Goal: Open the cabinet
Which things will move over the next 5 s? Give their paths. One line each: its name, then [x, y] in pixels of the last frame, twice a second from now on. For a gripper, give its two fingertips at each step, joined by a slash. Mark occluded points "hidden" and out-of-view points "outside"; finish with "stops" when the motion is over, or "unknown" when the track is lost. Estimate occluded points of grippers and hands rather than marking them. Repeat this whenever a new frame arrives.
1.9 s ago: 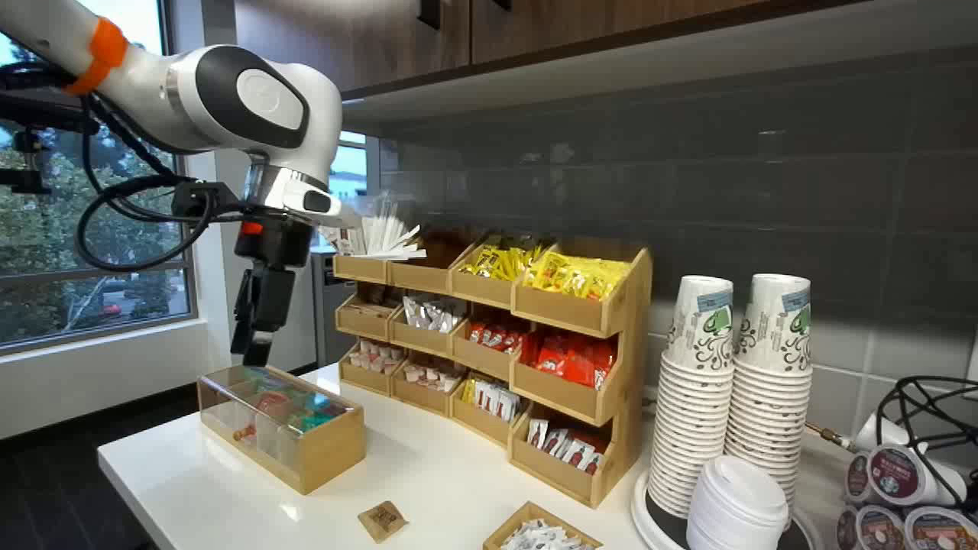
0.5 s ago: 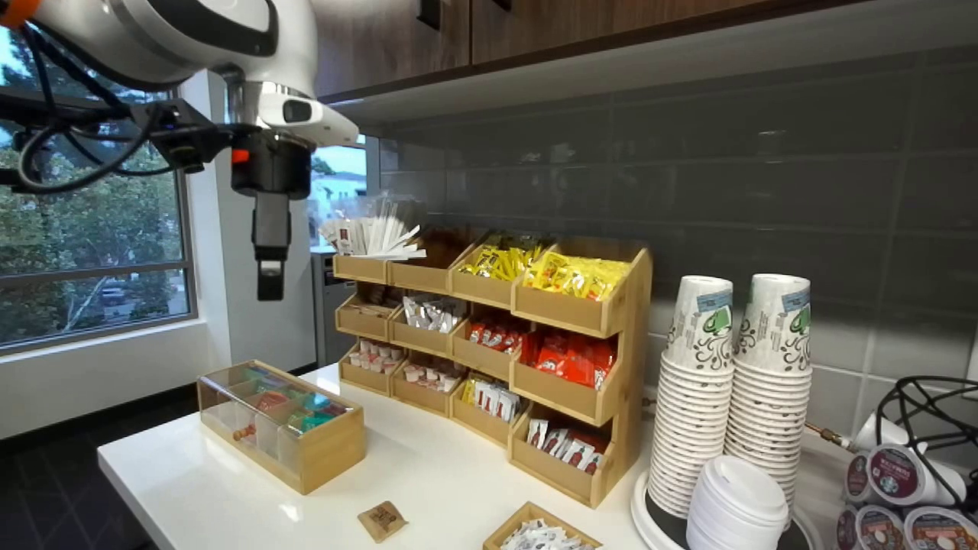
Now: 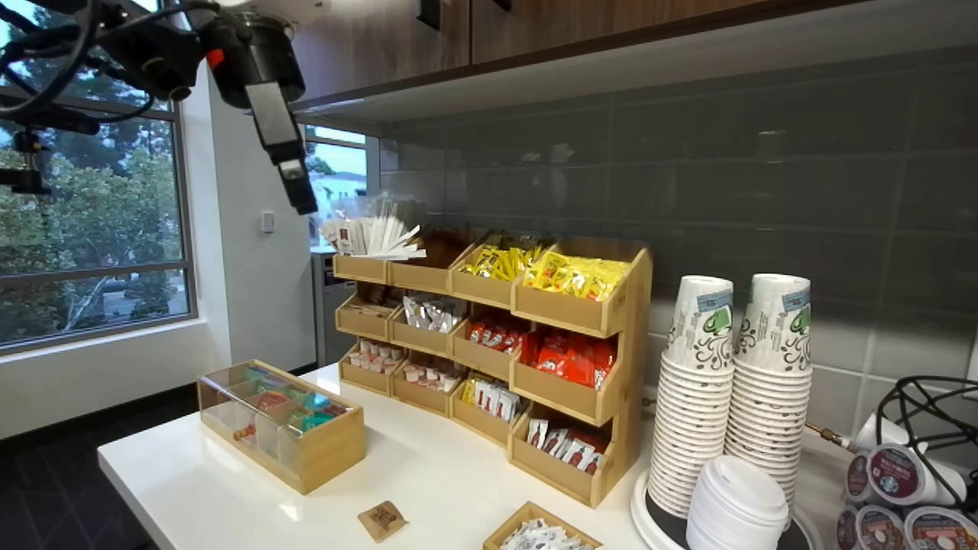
gripper: [306, 207]/[309, 214] [375, 116]/[363, 133] [413, 70]/[384, 89] [422, 49]/[387, 64] [425, 40]/[390, 57] [432, 2]/[395, 20] outside outside outside outside outside

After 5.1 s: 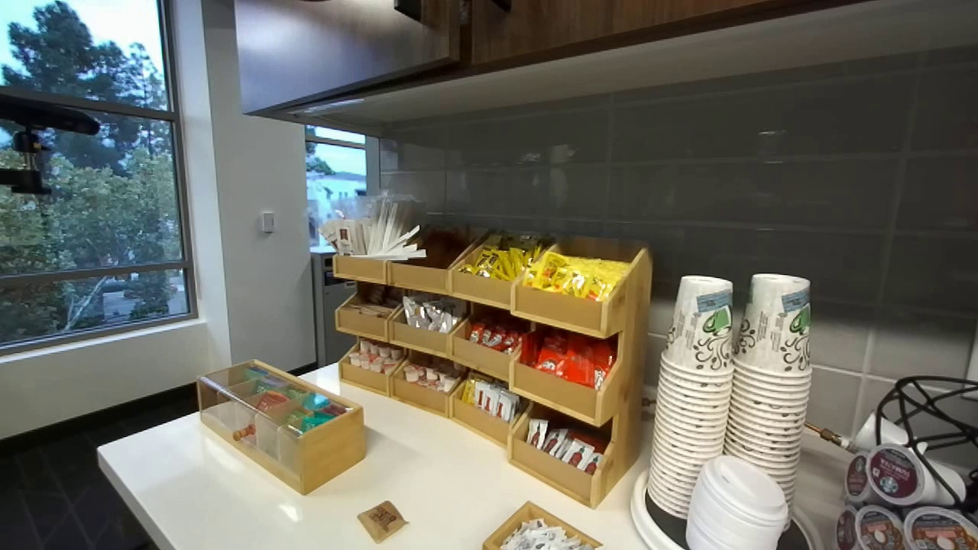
dark wooden cabinet door: [336, 46] [327, 44] [322, 44] [319, 44] stops

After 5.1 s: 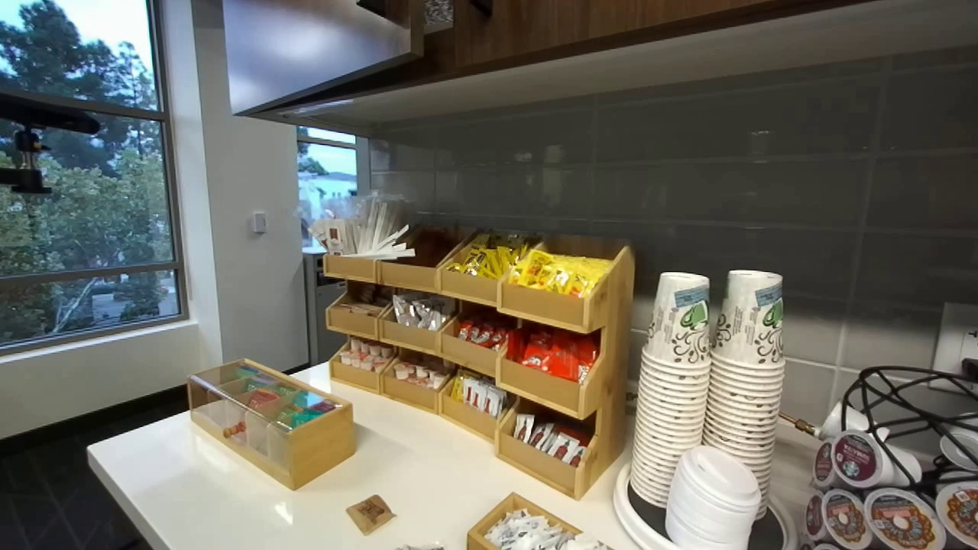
dark wooden cabinet door: [313, 44] [306, 44] [299, 43] [294, 43] [293, 43] [289, 42] [282, 41] [275, 40] [276, 41] [271, 40] [253, 38]

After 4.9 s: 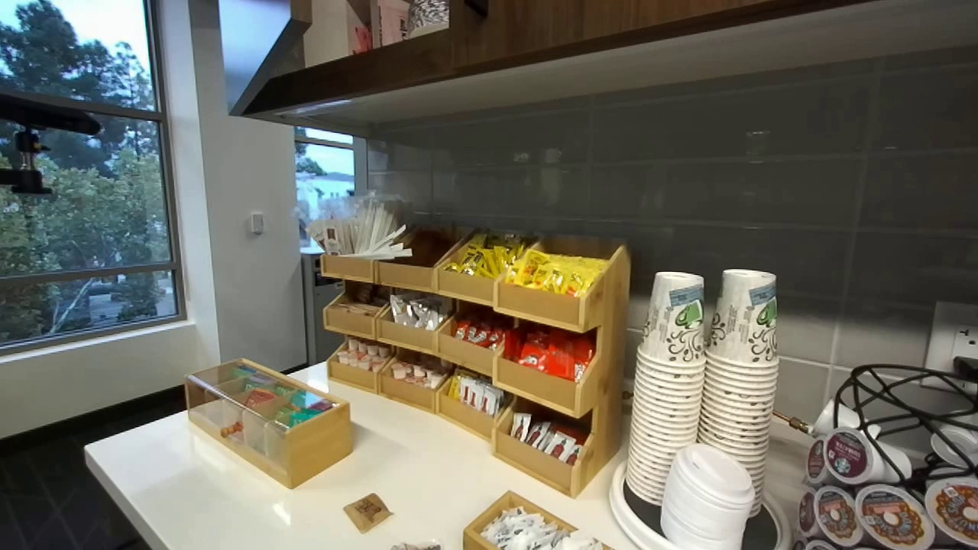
dark wooden cabinet door: [257, 38] [232, 39] [210, 38] [189, 37] [170, 38] [159, 38] [153, 38] stops

